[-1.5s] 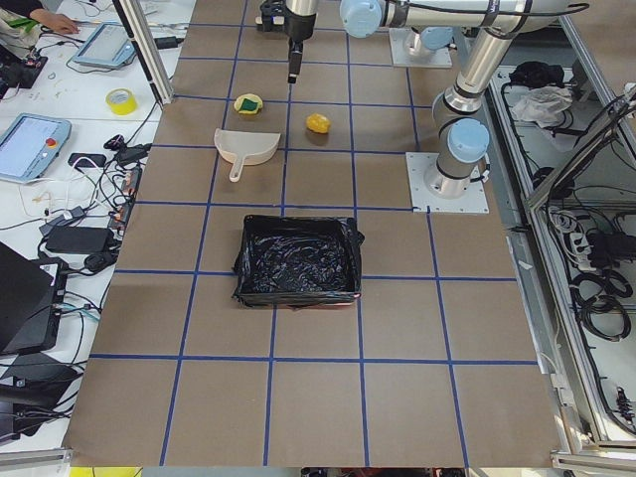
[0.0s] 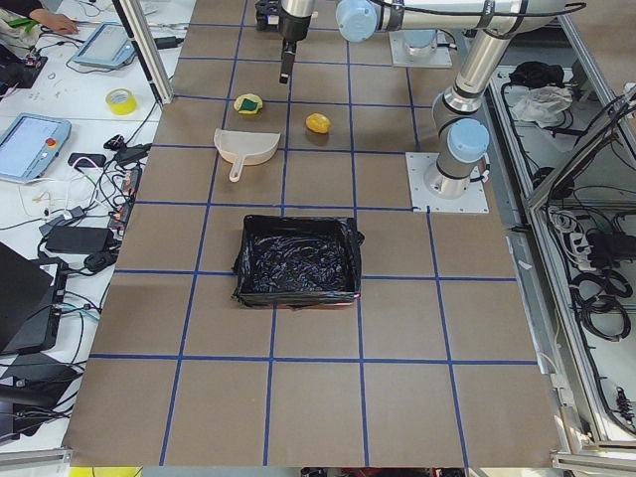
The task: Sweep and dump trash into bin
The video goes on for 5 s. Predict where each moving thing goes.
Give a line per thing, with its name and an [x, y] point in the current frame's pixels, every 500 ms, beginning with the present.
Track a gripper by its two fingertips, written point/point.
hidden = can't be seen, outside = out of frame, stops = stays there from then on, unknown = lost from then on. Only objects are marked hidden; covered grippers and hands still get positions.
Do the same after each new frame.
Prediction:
hand brush with black bristles: [282, 21] [282, 21] [282, 21] [282, 21] [282, 21] [280, 15] [276, 4] [270, 27] [264, 53] [264, 69] [265, 84]
robot's left gripper: [282, 84]/[285, 66] [282, 104]/[293, 87] [267, 126]/[282, 111] [249, 149]/[275, 143] [231, 162]/[258, 163] [228, 168]/[255, 169] [228, 169]/[254, 171] [235, 172]/[248, 172] stops
robot's right gripper: [300, 14]/[299, 2] [307, 24]/[306, 13] [305, 26]/[305, 16] [305, 28]/[305, 21] [305, 26]/[305, 21] [301, 21]/[301, 17] [295, 8]/[296, 5] [291, 28]/[292, 24] [289, 56]/[290, 52] [288, 77]/[288, 73] [288, 91]/[289, 88]

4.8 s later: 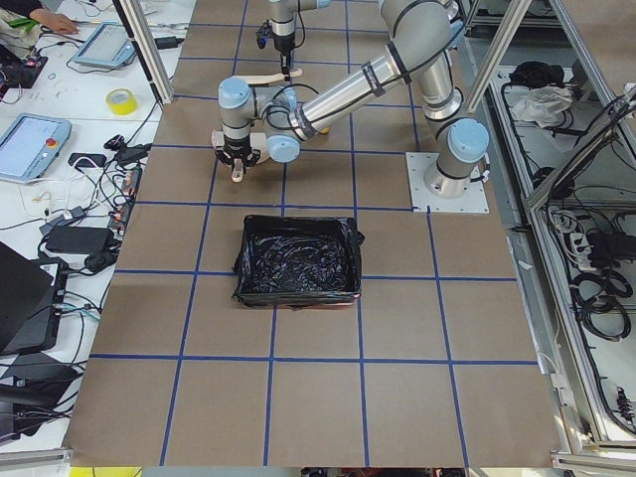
beige dustpan: [243, 150] [243, 150] [243, 150] [247, 149] [260, 146] [273, 143] [296, 142] [319, 146] [320, 150] stops
hand brush with black bristles: [264, 81] [266, 91] [267, 101] [273, 106] [295, 91] [316, 76] [333, 74] [341, 87] [342, 98] [340, 108] [336, 118]
robot's left gripper: [235, 171]/[244, 172] [235, 171]/[245, 172] [235, 171]/[245, 172] [236, 171]/[245, 172] [236, 167]/[245, 169] [254, 169]/[264, 170] [287, 164]/[296, 165] [309, 169]/[318, 171] stops
robot's right gripper: [287, 88]/[288, 85] [288, 101]/[289, 97] [289, 122]/[291, 119] [291, 110]/[292, 106] [310, 80]/[311, 76] [338, 67]/[340, 63] [357, 79]/[359, 75] [359, 92]/[360, 88] [359, 105]/[361, 101] [361, 114]/[362, 110] [357, 128]/[359, 124]

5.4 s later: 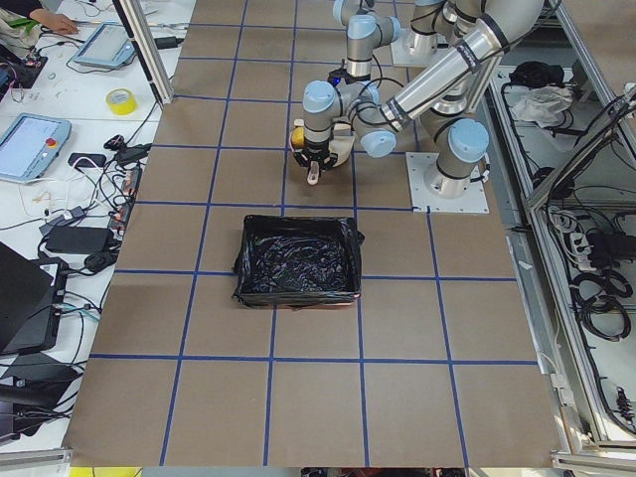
beige dustpan: [321, 151] [315, 145] [309, 138] [292, 131] [285, 132] [284, 138] [295, 182] [306, 225] [317, 269] [306, 274] [281, 248]
hand brush with black bristles: [333, 125] [314, 102] [296, 79] [274, 43] [265, 23] [263, 12] [267, 14] [271, 17] [274, 19] [278, 20] [279, 20]
yellow and green sponge: hidden hidden [301, 136] [287, 134] [282, 138] [283, 145] [293, 186] [303, 228] [313, 269] hidden hidden
yellow potato-shaped lump: [301, 137] [295, 131] [289, 125] [272, 119] [262, 122] [259, 130] [268, 168] [277, 207] [286, 245] [277, 244] [273, 242]
curved croissant piece: hidden hidden hidden [280, 124] [280, 128] [279, 133] hidden hidden hidden [312, 252] [312, 252]
robot's left gripper: [310, 174]/[319, 175] [310, 173]/[319, 175] [305, 167]/[314, 169] [287, 160]/[297, 162] [280, 169]/[290, 169] [289, 194]/[301, 193] [302, 241]/[314, 242] [309, 284]/[322, 285] [306, 296]/[321, 297] [286, 286]/[300, 289] [247, 255]/[260, 260]
robot's right gripper: [354, 133]/[356, 130] [343, 121]/[345, 118] [326, 95]/[328, 91] [301, 53]/[302, 49] [285, 21]/[286, 18] [288, 16]/[289, 12] [295, 21]/[296, 17] stops

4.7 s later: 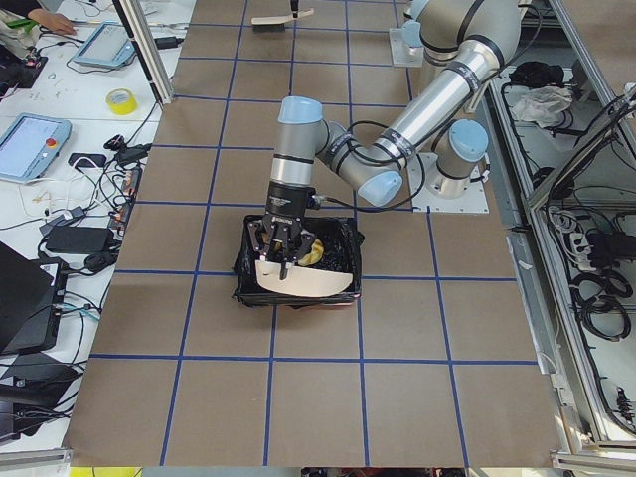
beige dustpan: [301, 275] [267, 230] [233, 185] [211, 146] [227, 132] [233, 139] [239, 146] [243, 147] stops
robot's left gripper: [267, 276]/[281, 280] [233, 237]/[246, 242] [187, 171]/[198, 181] [183, 143]/[192, 153] [205, 151]/[215, 155] [225, 166]/[235, 168] [230, 172]/[240, 173] [233, 171]/[243, 172] [229, 165]/[250, 167] [236, 133]/[264, 131] [280, 107]/[305, 96]
robot's right gripper: [295, 21]/[296, 15] [297, 23]/[298, 16] [298, 25]/[300, 18] [297, 24]/[300, 16] [290, 9]/[294, 1] outside outside outside stops

